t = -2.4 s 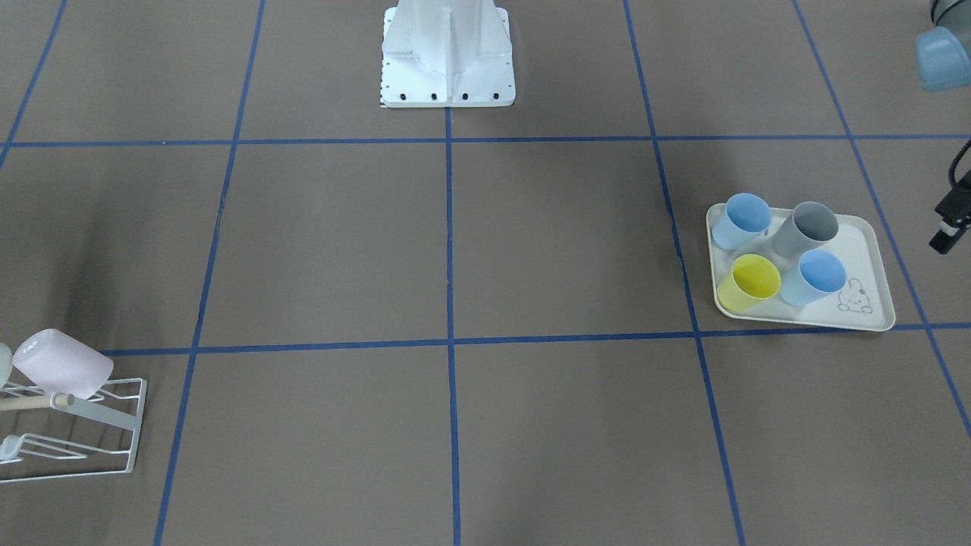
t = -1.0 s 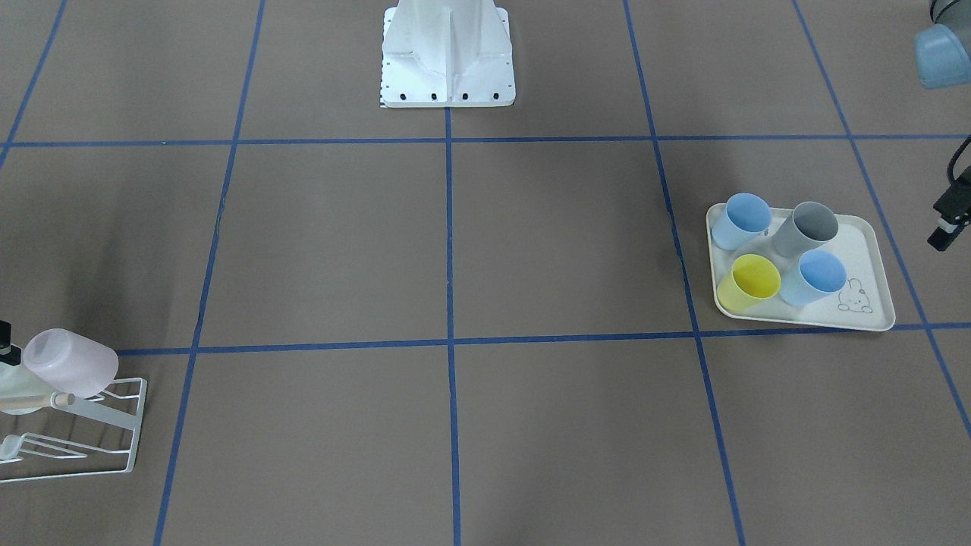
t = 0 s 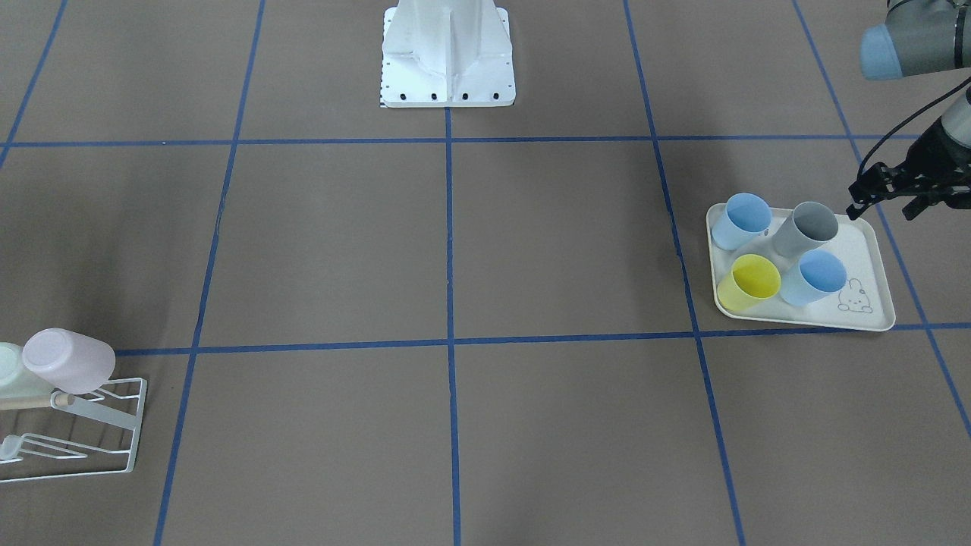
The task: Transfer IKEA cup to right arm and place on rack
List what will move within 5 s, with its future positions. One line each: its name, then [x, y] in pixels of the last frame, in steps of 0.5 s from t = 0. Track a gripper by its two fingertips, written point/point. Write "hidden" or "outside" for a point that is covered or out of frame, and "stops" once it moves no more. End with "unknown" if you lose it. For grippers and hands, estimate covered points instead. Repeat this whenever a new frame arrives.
grey cup: [803, 231] [803, 231] [803, 231] [817, 218] [835, 202] [831, 182] [764, 154] [671, 114] [560, 65] [448, 16] [411, 4]
robot's left gripper: [906, 216]/[853, 216] [869, 214]/[819, 211] [848, 218]/[810, 215] [821, 220]/[814, 219] [864, 206]/[863, 206] [875, 159]/[874, 159] [771, 130]/[769, 130] [604, 94]/[603, 94] [510, 59]/[509, 58] [460, 3]/[460, 2] outside
robot's right gripper: outside outside outside outside [1, 273]/outside [38, 252]/outside [126, 208]/[64, 226] [215, 154]/[172, 181] [237, 77]/[221, 128] outside/[270, 55] outside/[313, 16]

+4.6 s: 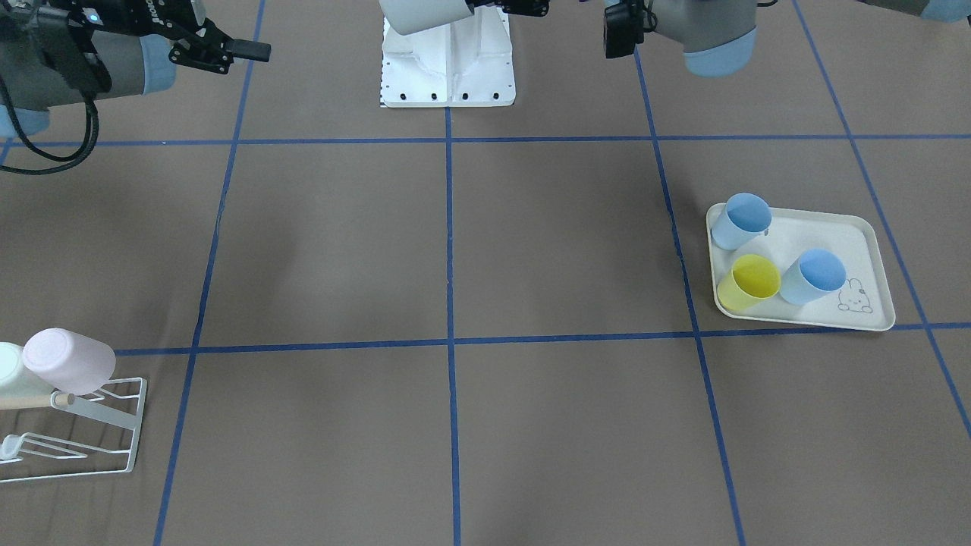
grey cup: [425, 6] [408, 4] [391, 1] [376, 0] [369, 0] hidden hidden hidden hidden hidden [293, 129]
robot's left gripper: outside outside outside outside outside outside outside outside outside [564, 112]/[557, 81] [745, 210]/[718, 194]
robot's right gripper: outside/[280, 43] outside/[318, 13] outside/[327, 10] outside/[342, 3] outside/[349, 3] outside/[354, 7] outside/[357, 3] outside outside outside/[333, 44] [279, 101]/[278, 144]

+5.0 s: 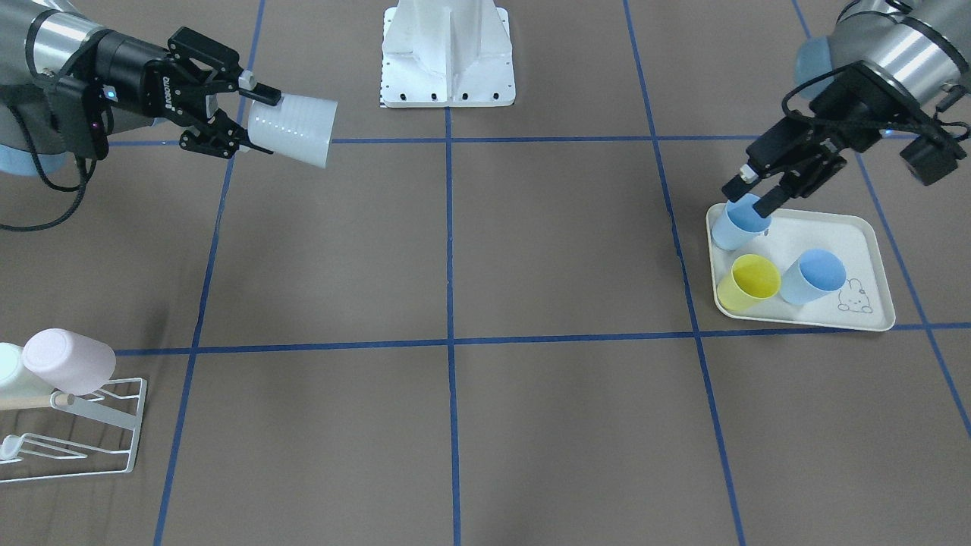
grey cup: [293, 129] [148, 193] [50, 237] hidden hidden hidden hidden hidden hidden hidden hidden
robot's left gripper: [753, 213]/[725, 197] [887, 235]/[841, 227] [944, 240]/[889, 238] stops
robot's right gripper: [276, 105]/[274, 148] [149, 174]/[131, 211] outside outside outside outside outside outside outside outside outside

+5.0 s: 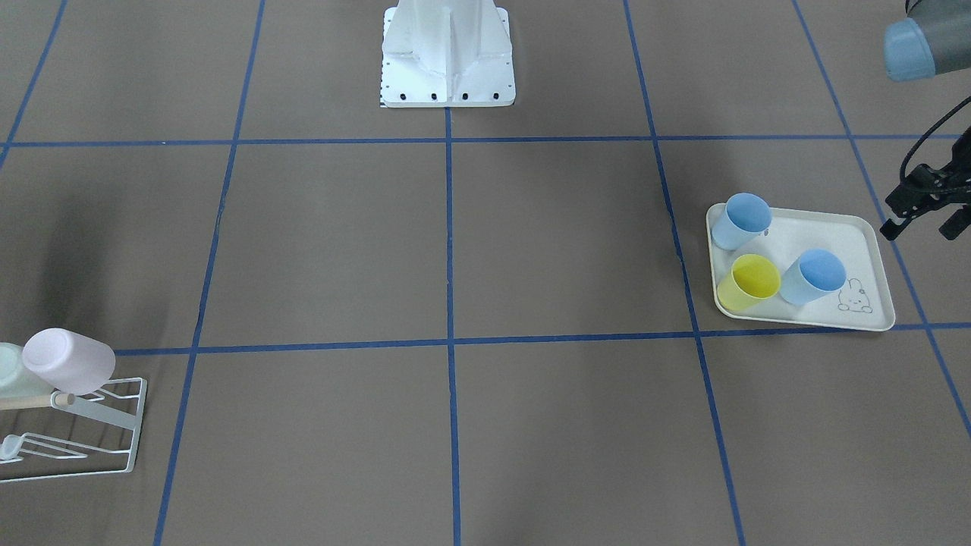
light blue cup: [812, 278] [812, 278] [812, 278] [812, 278] [812, 278] [828, 271] [847, 263] [867, 255] [802, 232] [706, 203] [614, 163]
robot's left gripper: [944, 236]/[888, 236] [949, 241]/[893, 242] [935, 258]/[880, 262] [888, 265]/[838, 267] [862, 266]/[825, 268] [836, 265]/[821, 266] [838, 257]/[836, 257] [898, 251]/[896, 251] [873, 225]/[872, 225] [723, 198]/[722, 198] [599, 143]/[598, 142]
robot's right gripper: outside outside outside outside outside outside outside [64, 306]/outside [185, 265]/[119, 281] [284, 217]/[234, 238] [327, 159]/[288, 192]

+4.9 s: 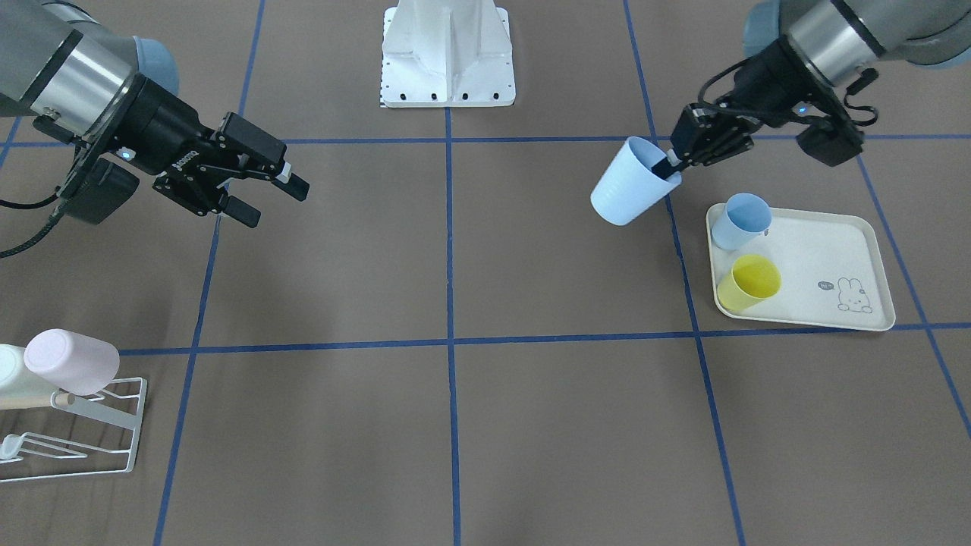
light blue cup: [633, 181] [553, 105] [493, 42] [475, 4] hidden hidden hidden hidden hidden hidden hidden
robot's left gripper: [619, 157]/[618, 157] [545, 101]/[545, 100] [518, 50]/[518, 48] [490, 2]/[490, 1] outside outside outside outside outside outside outside
robot's right gripper: [316, 176]/[275, 206] [372, 101]/[347, 147] [385, 27]/[378, 90] outside/[403, 50] outside/[416, 28] outside/[420, 15] outside/[420, 12] outside/[423, 10] outside/[426, 2] stops

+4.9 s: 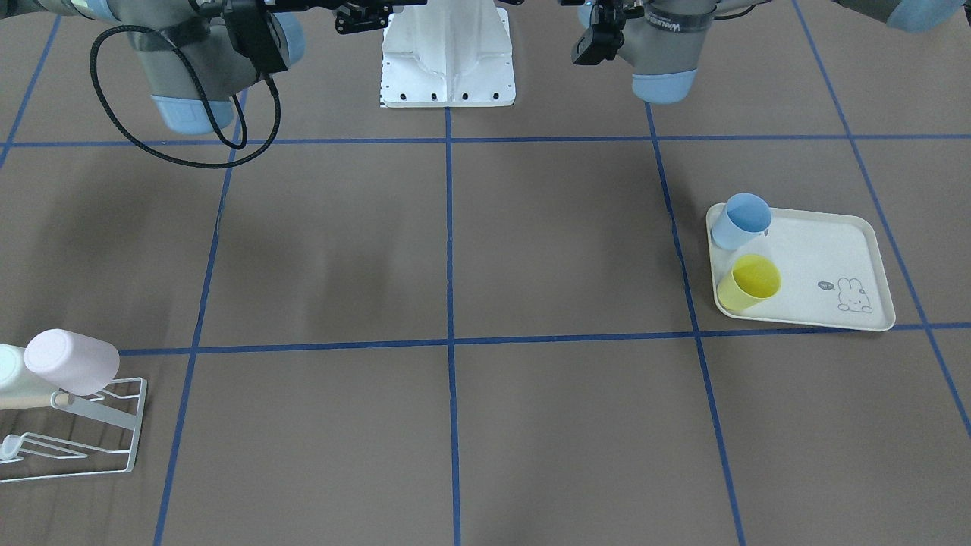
light blue cup: hidden hidden hidden [273, 222] [167, 279] [62, 335] [0, 384] [0, 417] [0, 435] [3, 441] [6, 446]
robot's left gripper: outside [515, 30]/outside [625, 111]/[619, 73] [725, 174]/[701, 146] [803, 212]/[767, 195] [843, 221]/[803, 208] [869, 222]/[826, 208] stops
robot's right gripper: outside outside/[423, 6] [368, 102]/[364, 149] [255, 244]/[229, 282] [56, 316]/[13, 345] outside outside outside outside outside outside

